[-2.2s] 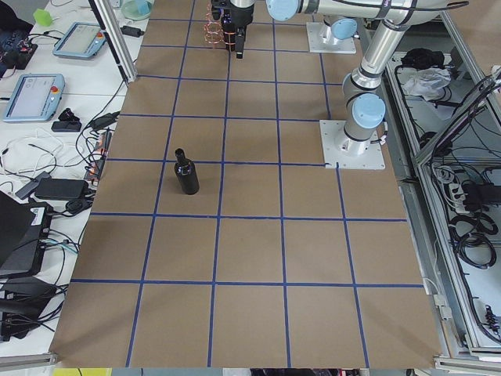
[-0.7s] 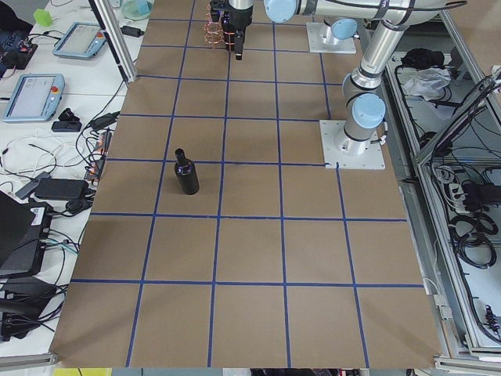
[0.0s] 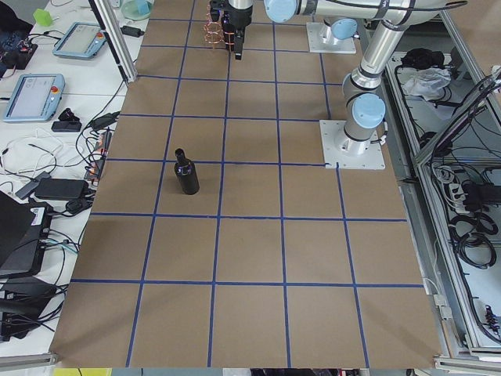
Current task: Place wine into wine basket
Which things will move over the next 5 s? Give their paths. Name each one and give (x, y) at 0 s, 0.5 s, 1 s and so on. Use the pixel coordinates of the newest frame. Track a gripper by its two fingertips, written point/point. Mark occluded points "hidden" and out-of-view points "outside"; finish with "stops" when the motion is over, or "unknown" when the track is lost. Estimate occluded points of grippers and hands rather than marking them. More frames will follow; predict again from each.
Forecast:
dark wine bottle: (186, 173) (186, 173) (186, 173) (186, 173) (186, 173) (186, 173) (186, 173) (186, 173) (186, 173) (187, 172) (190, 154)
robot's left gripper: (238, 59)/(240, 43) (239, 60)/(241, 43) (232, 73)/(234, 56) (215, 101)/(219, 82) (193, 135)/(202, 115) (177, 155)/(187, 135) (171, 166)/(181, 147) (173, 168)/(181, 151) (177, 167)/(184, 152) (181, 163)/(185, 156) (184, 145)/(186, 138)

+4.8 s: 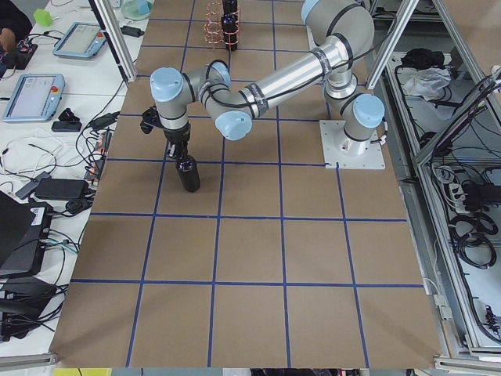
dark wine bottle: (188, 171) (193, 134) (210, 111) (228, 90) (241, 78) (245, 80) (247, 81) stops
robot's left gripper: (182, 159)/(185, 152) (189, 121)/(191, 114) (208, 82)/(209, 76) (228, 65)/(229, 59) (242, 63)/(243, 58) (244, 66)/(245, 61) (245, 68)/(246, 63) (245, 69)/(246, 60) (234, 60)/(234, 45) (221, 73)/(220, 57) (225, 91)/(222, 73)
robot's right gripper: outside outside outside outside outside outside outside outside outside outside (246, 28)/(250, 16)

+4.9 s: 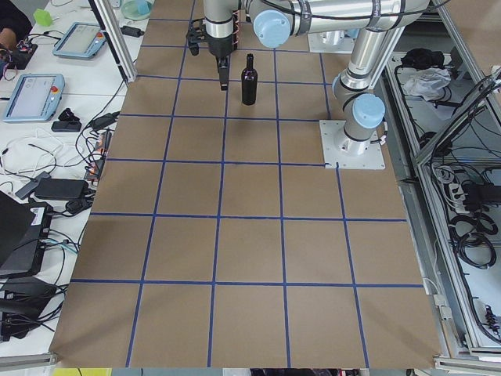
dark wine bottle: (249, 82) (249, 82) (249, 82) (249, 82) (249, 82) (249, 82) (249, 82) (248, 70) (246, 47) hidden hidden
robot's left gripper: (225, 90)/(222, 72) (229, 95)/(224, 78) (233, 95)/(229, 78) (233, 98)/(228, 80) (233, 99)/(228, 81) stops
robot's right gripper: (247, 21)/(250, 10) (245, 49)/(251, 37) (247, 63)/(252, 50) (247, 68)/(252, 55) (246, 69)/(250, 58) (245, 69)/(249, 59) (246, 68)/(248, 61) (246, 66)/(247, 62) (243, 41)/(244, 36) outside outside

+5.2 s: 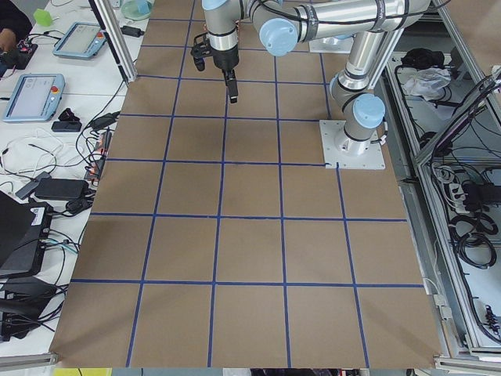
robot's left gripper: (234, 102)/(229, 86) (234, 102)/(229, 85) (234, 102)/(229, 85) (234, 102)/(229, 86) (234, 103)/(229, 86) (233, 103)/(229, 86) (234, 103)/(229, 86) (234, 103)/(229, 87) (233, 104)/(229, 87) (233, 103)/(229, 86) (233, 87)/(231, 71)

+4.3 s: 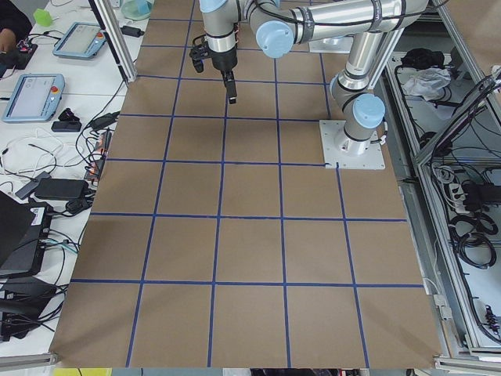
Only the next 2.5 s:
robot's left gripper: (233, 103)/(228, 86) (233, 94)/(229, 77) (235, 70)/(235, 55) (237, 62)/(238, 46) stops

